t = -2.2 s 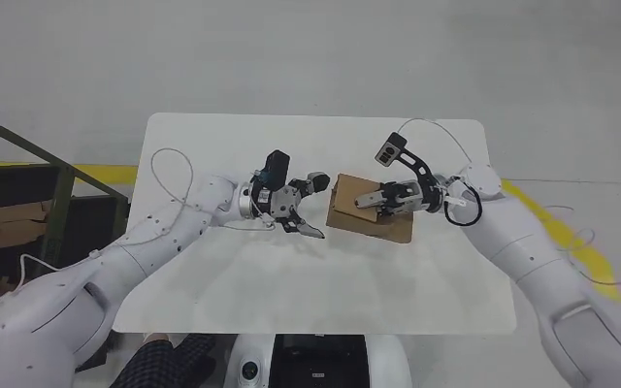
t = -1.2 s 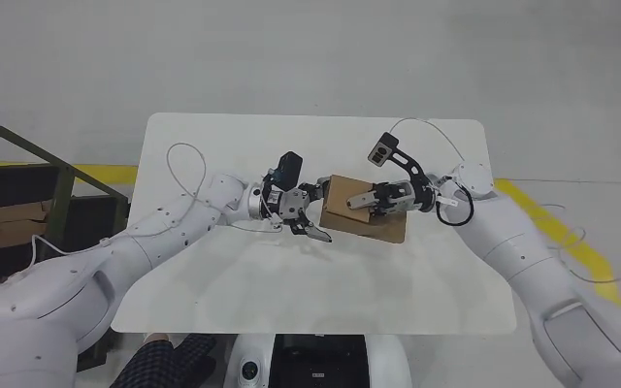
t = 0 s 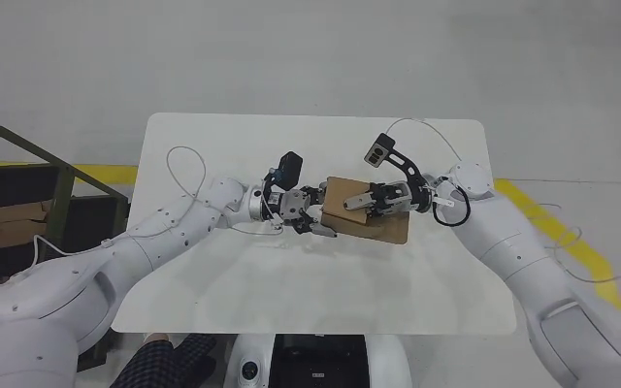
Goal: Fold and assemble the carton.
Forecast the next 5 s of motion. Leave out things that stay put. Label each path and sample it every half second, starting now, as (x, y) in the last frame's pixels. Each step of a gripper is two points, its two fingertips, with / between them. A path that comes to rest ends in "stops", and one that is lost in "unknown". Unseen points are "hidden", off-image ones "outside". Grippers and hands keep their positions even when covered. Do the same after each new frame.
brown cardboard carton: (362, 210) (361, 211) (360, 211) (358, 208) (359, 203) (362, 202) (364, 201) stops
robot's left gripper: (340, 190)/(334, 236) (338, 191)/(334, 236) (338, 192)/(334, 233) (334, 191)/(329, 232) (331, 184)/(327, 228) (335, 186)/(330, 227) (331, 179)/(324, 234) (336, 178)/(329, 238) (337, 173)/(335, 233) (344, 183)/(344, 216) (342, 184)/(342, 215)
robot's right gripper: (344, 206)/(344, 206) (345, 204)/(341, 209) (347, 202)/(342, 209) (358, 191)/(350, 200) (373, 192)/(373, 193) (370, 197)/(370, 197) (374, 191)/(374, 191) (372, 186)/(372, 187) stops

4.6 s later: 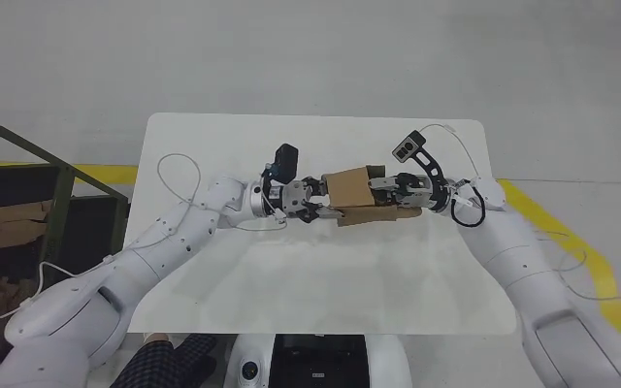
brown cardboard carton: (365, 197) (363, 198) (363, 200) (369, 208) (371, 210) (371, 210) (371, 206) (370, 207) (367, 204) (365, 198) (360, 195)
robot's left gripper: (343, 183)/(344, 214) (341, 185)/(341, 215) (340, 185)/(340, 217) (348, 195)/(347, 227) (350, 195)/(349, 228) (351, 195)/(349, 228) (350, 194)/(348, 227) (342, 194)/(341, 223) (334, 183)/(334, 215) (332, 175)/(331, 234) (336, 168)/(340, 225)
robot's right gripper: (368, 184)/(368, 185) (373, 181)/(372, 182) (380, 182)/(380, 183) (364, 199)/(364, 199) (354, 204)/(354, 204) (348, 205)/(348, 205) (349, 202)/(349, 202) (363, 198)/(363, 198) (366, 192)/(365, 192) (364, 180)/(363, 180) (351, 185)/(351, 185)

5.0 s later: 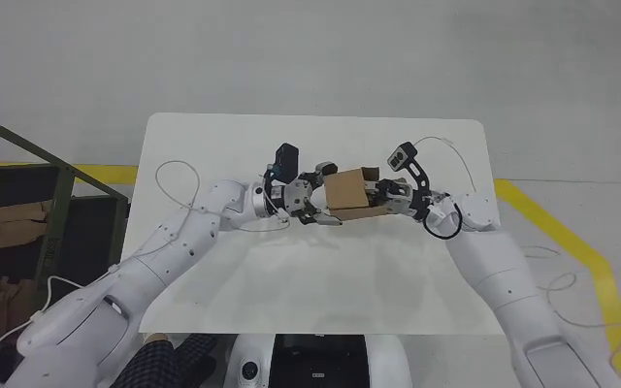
robot's left gripper: (336, 168)/(340, 225) (334, 167)/(341, 225) (338, 173)/(343, 215) (335, 176)/(340, 213) (330, 177)/(334, 212) (324, 168)/(330, 208) (329, 173)/(334, 207) (333, 175)/(338, 210) stops
robot's right gripper: (351, 185)/(351, 185) (348, 185)/(347, 186) (347, 186)/(347, 186) (354, 183)/(353, 183) (374, 174)/(374, 175) (370, 198)/(370, 199) (371, 200)/(371, 200) (357, 199)/(357, 199) (376, 182)/(376, 182) (371, 171)/(371, 172) (355, 179)/(355, 179)

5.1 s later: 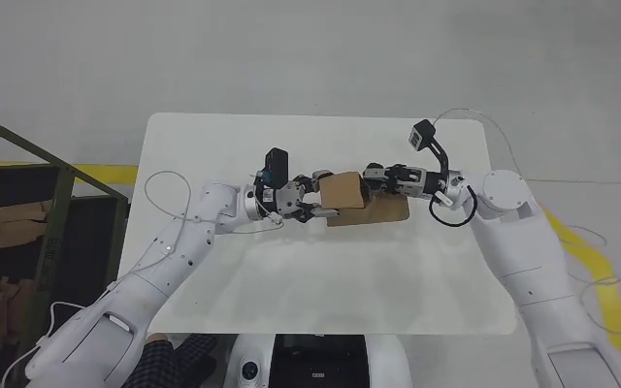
brown cardboard carton: (359, 200) (356, 198) (354, 199) (351, 200) (349, 200) stops
robot's right gripper: (362, 173)/(362, 173) (414, 171)/(414, 172) (384, 191)/(383, 191) (373, 194)/(373, 194) (373, 196)/(373, 196) (370, 193)/(370, 193) (369, 195)/(368, 199) (368, 197)/(368, 204) (369, 196)/(369, 203) (366, 196)/(366, 202) (362, 195)/(362, 200)

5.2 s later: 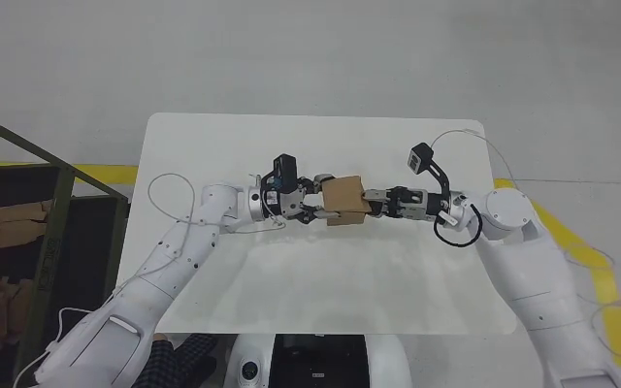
robot's left gripper: (335, 180)/(340, 214) (334, 179)/(339, 213) (333, 178)/(338, 211) (333, 178)/(338, 210) (334, 177)/(339, 210) (332, 181)/(337, 213) (334, 189)/(340, 219) (330, 189)/(336, 218) (321, 173)/(331, 223) (295, 150)/(312, 198) (253, 124)/(279, 163)
robot's right gripper: (363, 194)/(363, 200) (365, 197)/(365, 201) (367, 199)/(366, 200) (366, 201)/(366, 201) (362, 201)/(362, 202) (375, 192)/(374, 198) (381, 197)/(380, 200) (381, 201)/(380, 203) (384, 202)/(382, 205) (406, 175)/(404, 180) (460, 133)/(456, 144)

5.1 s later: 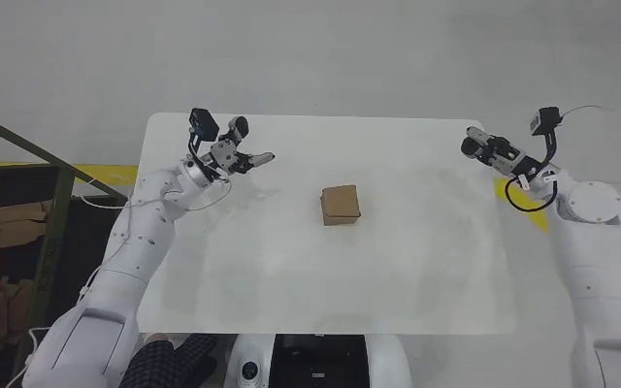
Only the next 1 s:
robot's left gripper: (245, 121)/(273, 158) (198, 110)/(233, 137) (193, 109)/(227, 135)
robot's right gripper: (469, 129)/(465, 139) (518, 117)/(509, 133) (521, 117)/(511, 134)

